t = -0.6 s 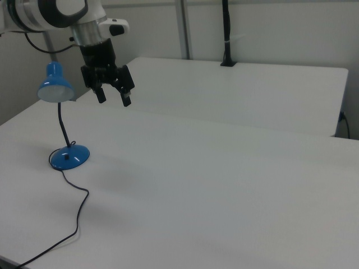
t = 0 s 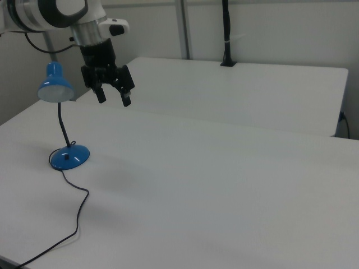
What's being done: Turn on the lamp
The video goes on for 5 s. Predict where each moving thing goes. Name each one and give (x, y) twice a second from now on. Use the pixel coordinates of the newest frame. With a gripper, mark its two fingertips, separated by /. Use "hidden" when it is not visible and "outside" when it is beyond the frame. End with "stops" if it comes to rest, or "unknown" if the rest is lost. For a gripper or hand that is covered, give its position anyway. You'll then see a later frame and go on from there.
gripper: (128, 105)/(105, 102) (127, 105)/(105, 102) (121, 109)/(110, 107) (115, 111)/(115, 111) (106, 122)/(105, 122) (82, 144)/(82, 144) (70, 154)/(70, 154) (62, 153)/(62, 153) (64, 154)/(64, 154) (66, 154)/(66, 154) (67, 156)/(67, 156)

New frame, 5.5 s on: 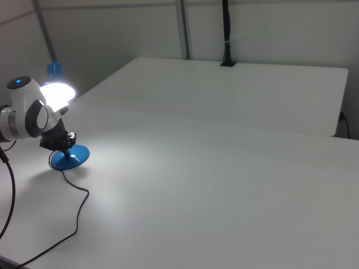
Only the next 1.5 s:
gripper: (69, 154)/(68, 154) (83, 157)/(83, 157) (108, 147)/(107, 147) (112, 120)/(104, 119)

